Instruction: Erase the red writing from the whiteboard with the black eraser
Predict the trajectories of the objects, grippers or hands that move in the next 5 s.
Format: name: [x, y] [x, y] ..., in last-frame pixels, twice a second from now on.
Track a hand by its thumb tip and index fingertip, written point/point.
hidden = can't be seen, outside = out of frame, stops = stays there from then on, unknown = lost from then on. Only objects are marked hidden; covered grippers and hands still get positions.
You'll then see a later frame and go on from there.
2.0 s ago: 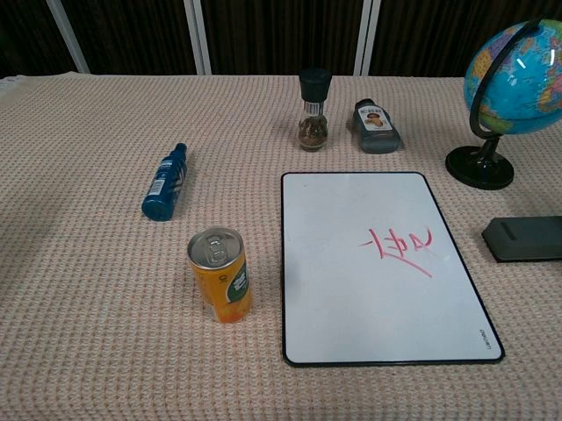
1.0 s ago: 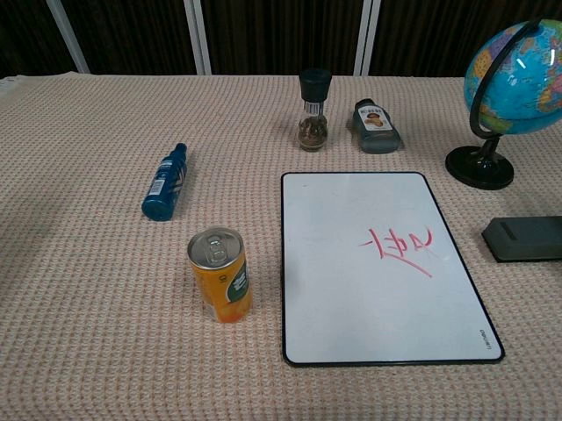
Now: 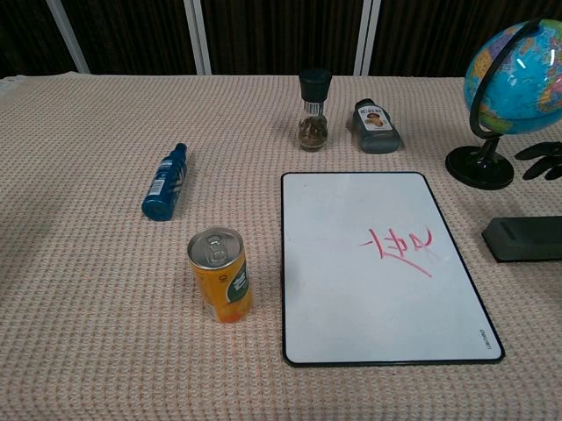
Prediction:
black eraser: [534, 239] [534, 239] [535, 239] [534, 239] [533, 239] [528, 232] [517, 219] [442, 210] [383, 207] [371, 218] [372, 226]
five-fingered robot hand: [560, 243]/[515, 157] [535, 255]/[492, 193] [534, 255]/[504, 218] [533, 251]/[509, 222] [531, 251]/[508, 222] [526, 245]/[503, 216] [516, 232]/[493, 203] [441, 223]/[419, 192] [375, 218]/[358, 191] [362, 231]/[346, 204] [364, 241]/[347, 213]

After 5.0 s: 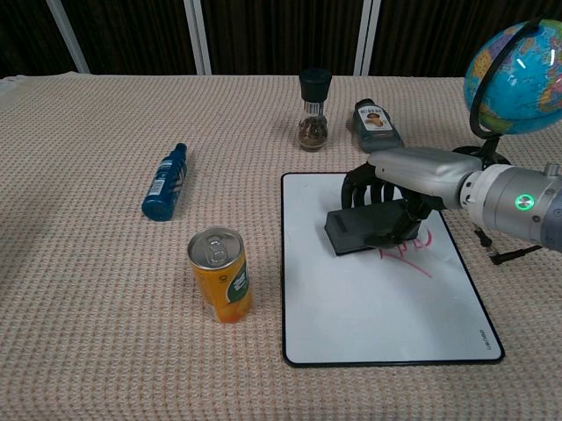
black eraser: [372, 226] [405, 261] [413, 263] [403, 231] [401, 209] [414, 240] [423, 268] [419, 231] [417, 209] [442, 209] [501, 199]
five-fingered robot hand: [364, 241]/[347, 213] [400, 278]/[376, 246] [407, 281]/[383, 248] [396, 246]/[377, 217] [393, 222]/[377, 195] [408, 256]/[388, 226] [418, 286]/[393, 253] [410, 246]/[393, 216] [408, 223]/[393, 195] [434, 224]/[417, 195] [495, 212]/[472, 183]

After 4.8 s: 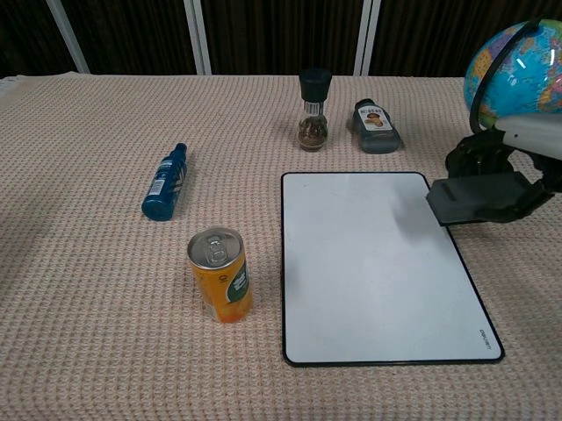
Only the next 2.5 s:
black eraser: [481, 198] [530, 199] [534, 223] stops
five-fingered robot hand: [475, 213]/[453, 182] [525, 211]/[501, 183] [544, 253]/[495, 180] outside outside outside

